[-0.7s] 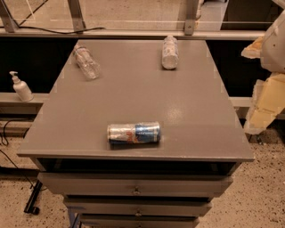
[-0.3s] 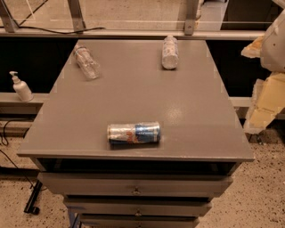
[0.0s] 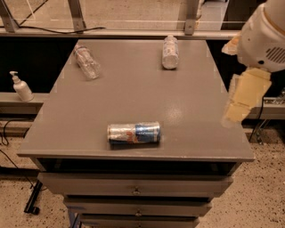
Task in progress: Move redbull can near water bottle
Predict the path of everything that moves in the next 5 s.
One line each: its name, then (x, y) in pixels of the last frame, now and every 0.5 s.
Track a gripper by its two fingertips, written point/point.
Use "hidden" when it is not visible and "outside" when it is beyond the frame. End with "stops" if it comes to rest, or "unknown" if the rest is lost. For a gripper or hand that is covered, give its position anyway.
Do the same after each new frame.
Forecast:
blue and silver Red Bull can: (134, 133) (134, 133) (134, 133) (134, 133) (134, 133) (132, 131) (127, 110) (124, 85) (127, 69) (126, 67) (117, 51)
robot gripper: (228, 125)/(223, 50) (169, 131)/(171, 67) (143, 139)/(148, 82) (134, 149)/(139, 97) (125, 158)/(130, 111) (125, 149)/(129, 119) (121, 125)/(126, 102) (116, 99)/(124, 78) (115, 81)/(122, 63) (115, 77)/(120, 59) (107, 58)/(113, 43)

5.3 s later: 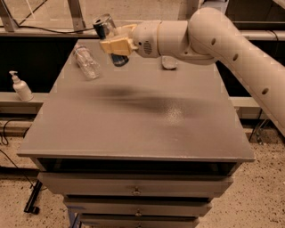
blue and silver Red Bull can: (111, 41) (101, 40) (92, 45) (90, 53) (92, 58) (95, 61) (98, 61) (101, 61) stops
robot gripper: (101, 45)/(109, 33) (91, 45)/(99, 32) (83, 50)/(90, 37) (80, 58)/(89, 45) (82, 63)/(91, 49) (85, 66)/(94, 53) (88, 69)/(99, 55) (92, 72)/(104, 58) (96, 85)/(121, 59) (114, 90)/(145, 61) (133, 95)/(168, 63)

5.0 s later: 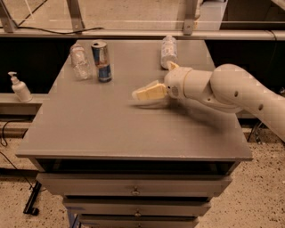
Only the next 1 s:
robot gripper: (133, 95)/(168, 63) (154, 89)/(201, 55) (182, 69)/(243, 32)

